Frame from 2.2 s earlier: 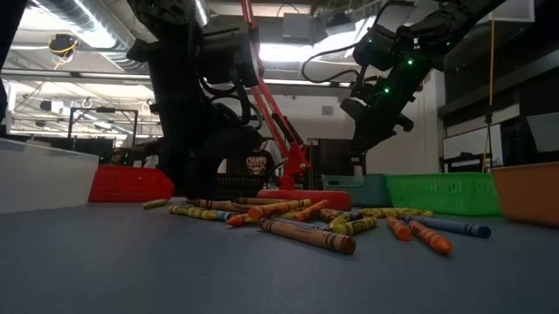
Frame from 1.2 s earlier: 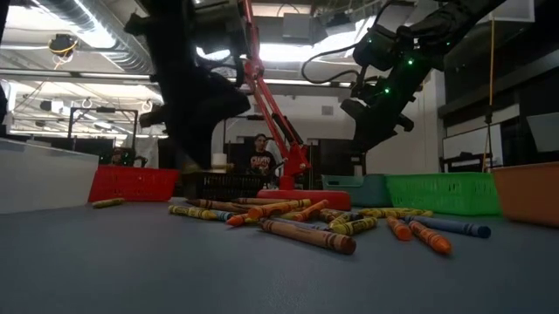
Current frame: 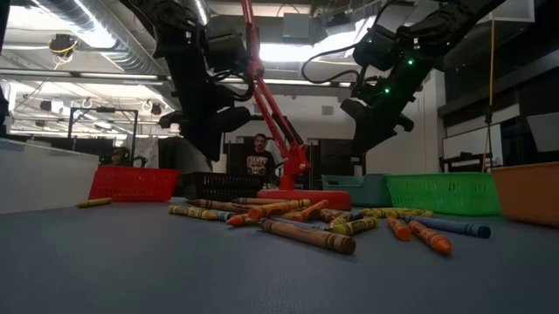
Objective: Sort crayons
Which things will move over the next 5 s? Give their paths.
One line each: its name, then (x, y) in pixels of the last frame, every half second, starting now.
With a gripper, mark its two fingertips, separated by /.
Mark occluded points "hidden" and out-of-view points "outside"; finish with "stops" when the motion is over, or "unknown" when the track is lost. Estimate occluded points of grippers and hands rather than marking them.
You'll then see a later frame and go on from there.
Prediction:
green crayon: (94, 202) (94, 202) (94, 202) (94, 202) (94, 202) (91, 201) (86, 200) (108, 192) (166, 173) (206, 152) hidden
white plastic bin: (45, 176) (45, 176) (44, 175) (37, 173) (27, 176) stops
robot's left gripper: (213, 159)/(217, 159) (187, 172)/(193, 171) (130, 170)/(135, 171) (97, 185)/(102, 188) (104, 191)/(109, 193) (94, 194)/(101, 197) (86, 205)/(92, 208) (92, 204)/(93, 204) (180, 173)/(180, 172) (219, 151)/(219, 151) (228, 147)/(228, 147)

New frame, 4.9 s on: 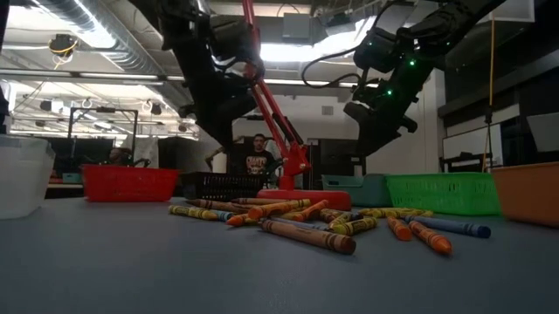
robot's left gripper: (229, 147)/(229, 147) (226, 147)/(229, 148) (230, 148)/(234, 148) (237, 147)/(240, 146) (253, 142)/(253, 140) (247, 165)/(246, 164) (259, 162)/(259, 161) (258, 186)/(257, 186) (254, 197)/(253, 197) (251, 207)/(250, 208) (251, 207)/(250, 208)

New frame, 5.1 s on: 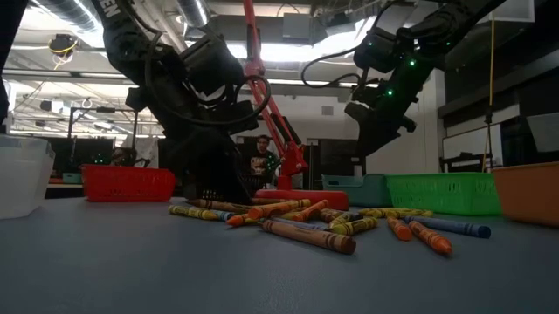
brown crayon: (266, 201) (264, 189) (318, 152) (331, 132) (345, 112) (345, 104) (344, 103) (344, 104) (344, 105) (344, 105) (351, 141)
robot's left gripper: (251, 207)/(250, 207) (260, 198)/(260, 198) (297, 159)/(297, 159) (319, 130)/(319, 130) (326, 119)/(327, 118) (332, 110)/(333, 109) (332, 110)/(333, 109) (332, 111)/(332, 110) (331, 112)/(331, 111) (331, 112)/(332, 111) (319, 119)/(324, 118)
robot's right gripper: (358, 154)/(365, 154) (349, 132)/(352, 137) (355, 101)/(350, 111) (358, 94)/(352, 102) (352, 101)/(348, 107) (352, 101)/(348, 107) (352, 101)/(348, 107) (350, 104)/(350, 105) (350, 104)/(350, 105) (348, 106)/(348, 106) (359, 137)/(359, 138)

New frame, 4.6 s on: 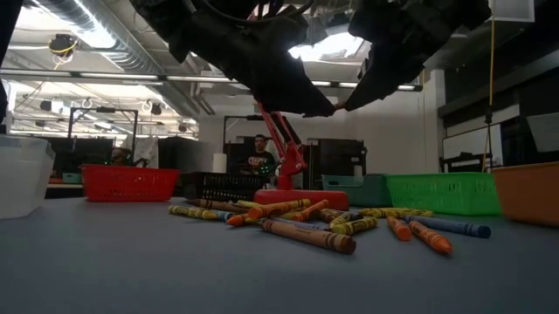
brown crayon: (344, 106) (352, 146) hidden hidden hidden hidden hidden hidden hidden hidden hidden
green crayon: (281, 207) (281, 207) (281, 207) (281, 207) (281, 207) (281, 207) (281, 207) (280, 206) (278, 202) (275, 180) (234, 131)
robot's left gripper: (330, 113)/(332, 110) (318, 119)/(323, 118) (317, 121)/(323, 120) (305, 144)/(308, 142) (274, 166)/(271, 161) (276, 167)/(277, 164) (281, 194)/(284, 194) (281, 208)/(283, 209) (282, 209)/(282, 209) (287, 177)/(287, 177) (239, 130)/(239, 130)
robot's right gripper: (348, 107)/(347, 108) (364, 143)/(364, 143) (372, 148)/(374, 147) (362, 143)/(366, 143) stops

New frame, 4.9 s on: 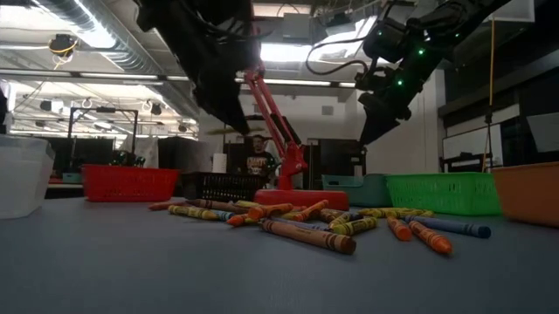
yellow crayon: (194, 212) (194, 212) (194, 212) (194, 212) (194, 212) (194, 212) (194, 212) (194, 212) (187, 212) (180, 213) (151, 216)
robot's left gripper: (245, 131)/(245, 131) (224, 138)/(225, 138) (221, 138)/(222, 138) (220, 138)/(224, 138) (230, 138)/(236, 135) (232, 140)/(240, 136) (224, 189)/(233, 187) (223, 205)/(233, 204) (231, 204)/(241, 203) (214, 208)/(220, 208) (217, 206)/(217, 206)

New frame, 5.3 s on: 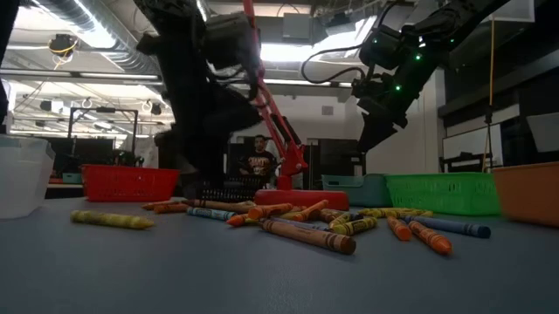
yellow crayon: (112, 220) (52, 226) (23, 230) (22, 230) (21, 230) (20, 230) (20, 230) hidden hidden hidden hidden
dark crayon: (215, 185) (143, 147) hidden hidden hidden hidden hidden hidden hidden hidden hidden
robot's left gripper: (216, 184)/(216, 184) (139, 146)/(139, 146) (137, 141)/(137, 141) (137, 140)/(142, 145) (170, 150)/(174, 152) (184, 133)/(184, 129) (86, 121)/(67, 114) (43, 215)/(13, 220) (26, 207)/outside outside outside
robot's right gripper: (359, 151)/(363, 151) (359, 151)/(363, 151) (359, 151)/(363, 151) (359, 151)/(363, 151) (360, 151)/(363, 151) (360, 151)/(363, 151) (359, 151)/(363, 151) (353, 147)/(356, 149) (350, 138)/(351, 141) (360, 129)/(357, 132) (373, 121)/(367, 125)

